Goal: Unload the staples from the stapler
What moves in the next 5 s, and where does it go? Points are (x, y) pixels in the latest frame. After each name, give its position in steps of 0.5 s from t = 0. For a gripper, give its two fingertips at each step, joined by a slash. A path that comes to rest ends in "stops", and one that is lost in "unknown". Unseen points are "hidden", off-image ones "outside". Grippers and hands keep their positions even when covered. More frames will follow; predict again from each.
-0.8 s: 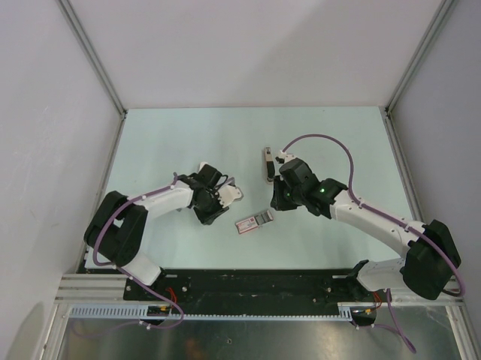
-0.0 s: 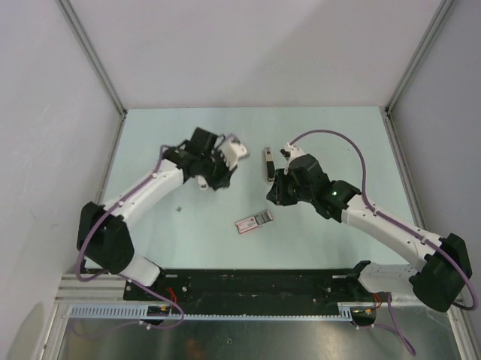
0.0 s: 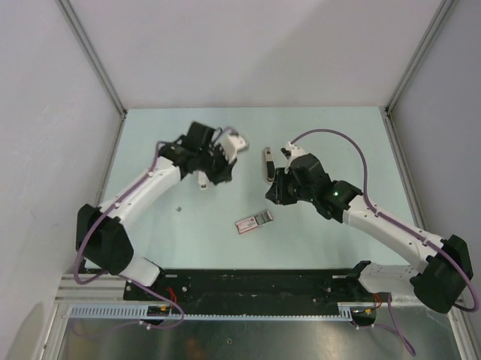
robot's left gripper: (230, 177)/(231, 179) (255, 147)/(255, 147) (255, 148)/(255, 148) (254, 149)/(254, 149) (254, 150)/(254, 150) (253, 152)/(252, 151) (232, 140)/(238, 142) (212, 172)/(226, 180) (209, 175)/(223, 185) stops
robot's right gripper: (267, 195)/(270, 195) (251, 173)/(260, 171) (251, 159)/(258, 157) (250, 155)/(254, 154) (249, 155)/(251, 155) (250, 156)/(251, 156) (257, 193)/(259, 193) (265, 220)/(267, 219) stops

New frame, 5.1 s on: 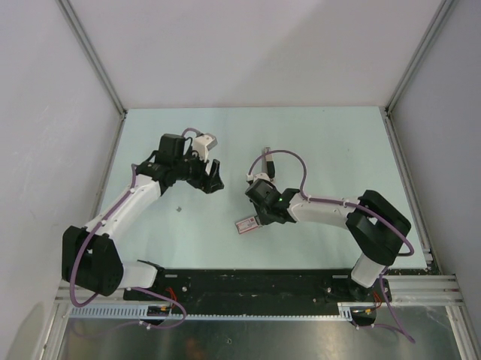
red and white staple box: (254, 222) (254, 222) (254, 222) (254, 222) (254, 222) (254, 222) (254, 222) (254, 222) (249, 225) (246, 228) (243, 229)
robot's left gripper: (209, 176)/(223, 186) (209, 176)/(224, 187) (210, 177)/(225, 187) (211, 177)/(225, 188) (215, 185)/(228, 198) (221, 208)/(228, 226) (222, 214)/(228, 232) (226, 213)/(231, 231) stops
robot's right gripper: (264, 218)/(265, 217) (260, 220)/(267, 217) (266, 207)/(266, 207) (262, 219)/(262, 219) (261, 217)/(261, 217) (277, 211)/(279, 211) (273, 213)/(275, 213) (272, 212)/(272, 213) (265, 216)/(265, 216) (257, 221)/(257, 221) (252, 223)/(252, 223)

